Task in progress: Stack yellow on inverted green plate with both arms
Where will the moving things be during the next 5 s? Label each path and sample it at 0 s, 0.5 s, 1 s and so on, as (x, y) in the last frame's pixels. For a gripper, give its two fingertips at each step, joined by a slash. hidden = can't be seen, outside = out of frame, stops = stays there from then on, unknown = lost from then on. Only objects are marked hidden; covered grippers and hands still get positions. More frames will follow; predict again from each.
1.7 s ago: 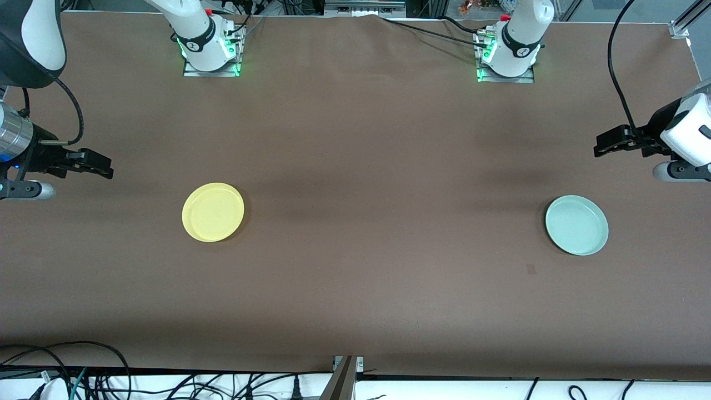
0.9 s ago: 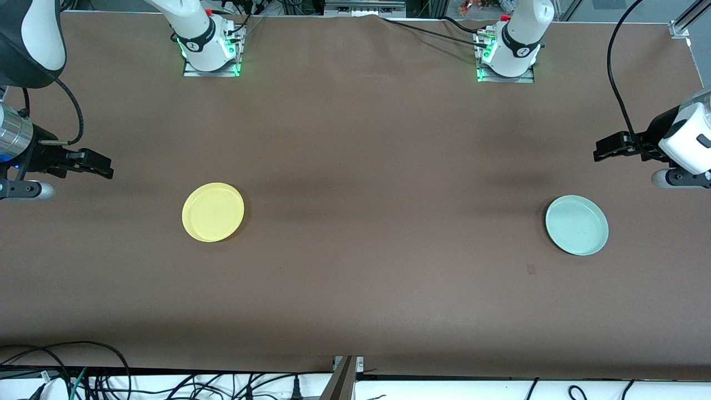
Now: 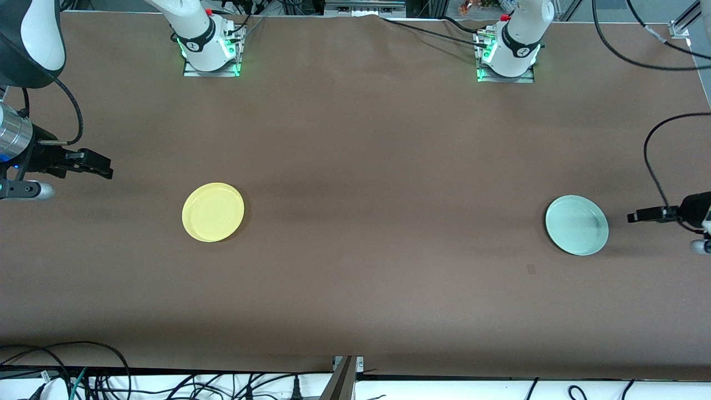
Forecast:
pale green plate: (577, 224) (577, 224) (577, 224) (577, 224) (577, 224) (577, 224) (577, 224) (583, 231) (571, 240) (507, 240) (472, 235)
robot's left gripper: (629, 219)/(658, 219) (608, 224)/(630, 226) (604, 218)/(622, 219) (600, 216)/(614, 216) (598, 218)/(607, 218) (603, 221)/(607, 221) (602, 221)/(605, 221) (607, 226)/(607, 226) (606, 243)/(607, 243) (548, 253)/(549, 253) (489, 243)/(490, 243)

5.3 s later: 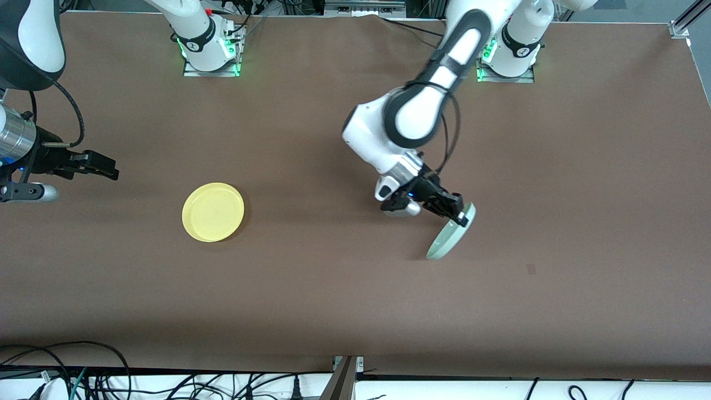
pale green plate: (451, 231) (431, 221) (427, 216) (413, 209) (405, 213) (396, 221) (392, 226) (390, 227) (386, 224) (382, 221) (380, 222)
robot's left gripper: (467, 224)/(467, 224) (441, 209)/(441, 209) (432, 202)/(434, 201) (415, 197)/(426, 193) (393, 200)/(416, 199) (371, 213)/(401, 214) (366, 223)/(397, 225) (363, 224)/(393, 227) (359, 222)/(389, 223) stops
robot's right gripper: (74, 175)/(115, 176) (74, 177)/(114, 178) (72, 187)/(111, 190) (92, 194)/(129, 197) (101, 197)/(136, 199) (109, 200)/(144, 202) (120, 204)/(153, 207) (139, 212)/(170, 215) (153, 213)/(183, 215) (155, 211)/(185, 212) (160, 201)/(188, 202)

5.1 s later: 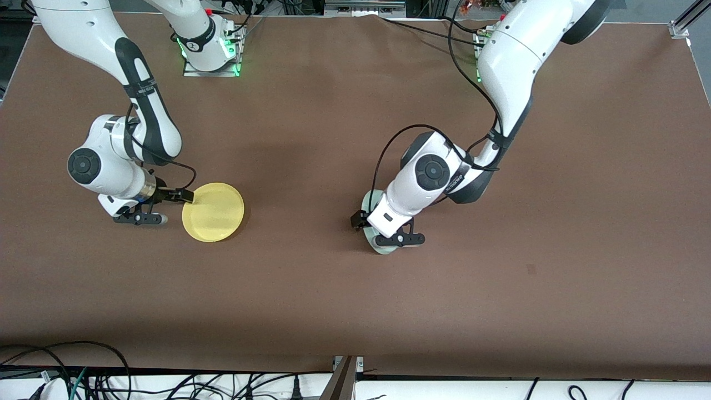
yellow plate: (213, 212) (213, 212) (213, 212) (213, 212) (213, 212) (214, 212) (218, 212) (221, 217) (242, 223) (280, 217) (323, 205)
robot's left gripper: (357, 227)/(386, 226) (358, 228)/(387, 227) (355, 227)/(384, 226) (375, 236)/(406, 234) (432, 244)/(467, 243) (512, 252)/(550, 246) (572, 206)/(616, 199) (618, 154)/(664, 148) (600, 143)/(643, 138) stops
robot's right gripper: (162, 199)/(190, 200) (180, 205)/(208, 204) (176, 208)/(204, 208) (172, 209)/(198, 209) (174, 209)/(199, 209) (186, 209)/(195, 209) (191, 209)/(192, 209) (192, 213)/(192, 213) (206, 213)/(206, 213) (248, 210)/(248, 211) (292, 194)/(292, 194)

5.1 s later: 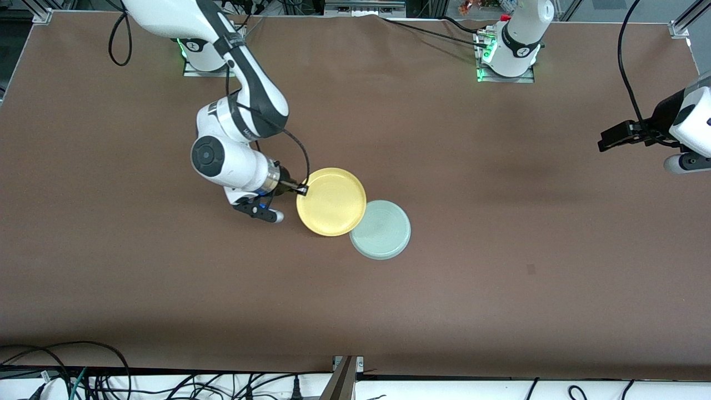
yellow plate: (331, 202) (348, 207) (365, 212) (376, 216) (378, 221) stops
robot's right gripper: (300, 190)/(300, 190) (333, 190)/(333, 190) (345, 198)/(346, 198) (349, 203)/(350, 203) (352, 206)/(353, 207) (349, 206)/(356, 210) (341, 204)/(364, 218) (295, 215)/(318, 233) (220, 210)/(246, 231) (145, 174)/(176, 191) (90, 151)/(122, 163)

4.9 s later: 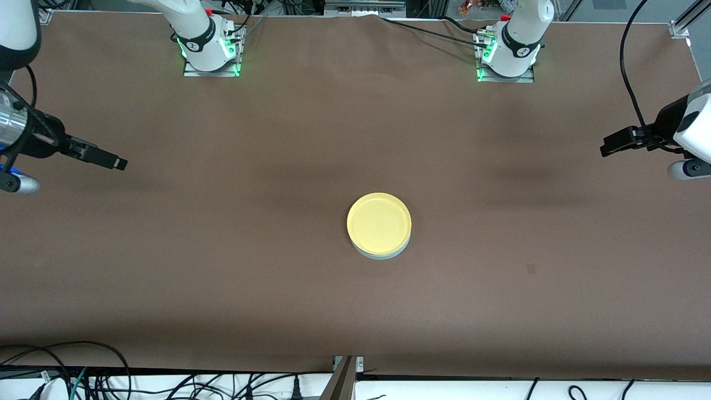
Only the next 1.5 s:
robot's right gripper: (94, 153)/(125, 166) (100, 145)/(137, 152) (79, 129)/(117, 130) (80, 129)/(118, 129)

